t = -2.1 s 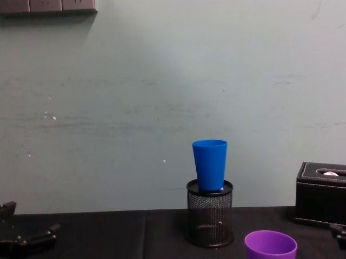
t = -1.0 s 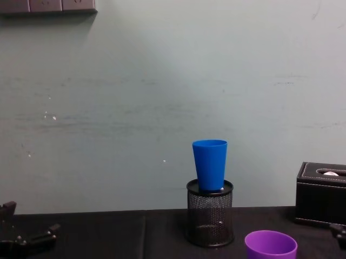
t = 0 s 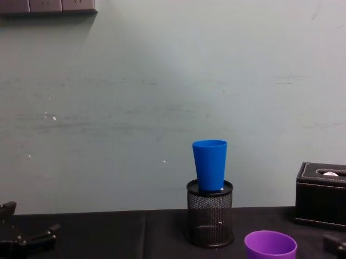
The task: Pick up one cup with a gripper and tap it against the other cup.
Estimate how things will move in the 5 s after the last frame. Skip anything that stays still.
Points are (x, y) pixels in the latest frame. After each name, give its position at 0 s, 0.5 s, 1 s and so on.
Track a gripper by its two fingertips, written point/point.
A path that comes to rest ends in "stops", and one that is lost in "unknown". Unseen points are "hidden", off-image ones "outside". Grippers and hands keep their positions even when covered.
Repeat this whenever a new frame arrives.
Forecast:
robot's right gripper: (327, 242)/outside outside/(338, 239) outside/(308, 244) outside/(290, 247) outside/(280, 241) outside/(280, 241) outside/(280, 241) outside/(281, 241) outside/(281, 241) outside/(280, 242) outside/(276, 243)

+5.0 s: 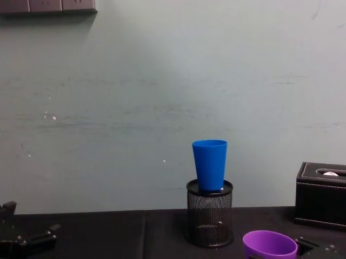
purple plastic cup: (268, 258) (268, 258) (268, 258) (273, 244) (280, 219) (287, 191) (292, 172) (289, 170) (283, 167) (273, 164) (263, 162)
robot's right gripper: outside/(276, 243) outside/(276, 244) outside/(276, 244) (253, 255)/(277, 238) (261, 213)/(285, 200) (269, 177)/(295, 167) (276, 156)/(302, 148) (275, 158)/(301, 150) (268, 153)/(294, 147) (255, 152)/(282, 144) (247, 148)/(273, 141)

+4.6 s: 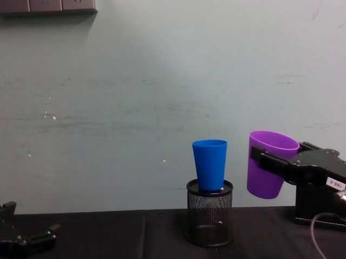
purple plastic cup: (270, 164) (261, 161) (252, 158) (245, 154) (239, 148) (234, 145) (231, 144) (231, 143) (235, 143) (245, 144) (252, 145)
robot's right gripper: (252, 151)/(279, 144) (245, 146)/(271, 139) (234, 146)/(258, 139) (228, 140)/(252, 133) (223, 135)/(247, 129) (218, 134)/(241, 127) (216, 132)/(240, 126) (214, 130)/(237, 124) (219, 132)/(242, 126) (233, 130)/(256, 124) (242, 133)/(266, 126)

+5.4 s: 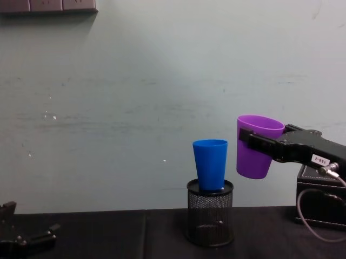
purple plastic cup: (257, 146) (269, 160) (281, 173) (290, 187) (291, 202) (293, 218) (293, 221) (273, 234) (265, 247) (267, 253) (268, 258)
robot's right gripper: (241, 133)/(266, 126) (242, 135)/(266, 128) (258, 149)/(283, 142) (277, 175)/(301, 167) (277, 203)/(300, 192) (275, 208)/(298, 195) (276, 207)/(298, 195) (256, 222)/(277, 208) (248, 237)/(269, 221) (250, 249)/(270, 232) (252, 258)/(273, 240)

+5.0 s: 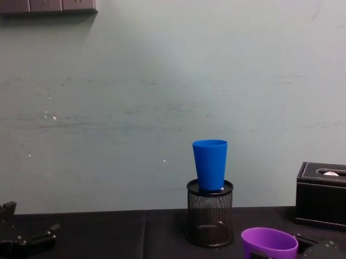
robot's right gripper: (252, 258)/(273, 240) (253, 258)/(273, 241) (252, 258)/(273, 240) outside/(272, 242) outside/(271, 243) outside/(271, 243) outside/(275, 240) outside/(276, 240) (247, 256)/(275, 232) (247, 239)/(275, 215) (248, 232)/(276, 209)

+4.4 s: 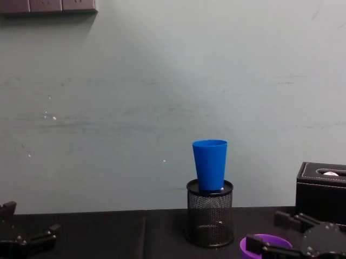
robot's right gripper: (247, 243)/(275, 219) (248, 231)/(276, 209) (254, 225)/(283, 205) (278, 209)/(310, 195) (295, 217)/(330, 205) (297, 234)/(332, 220) (296, 246)/(330, 231) stops

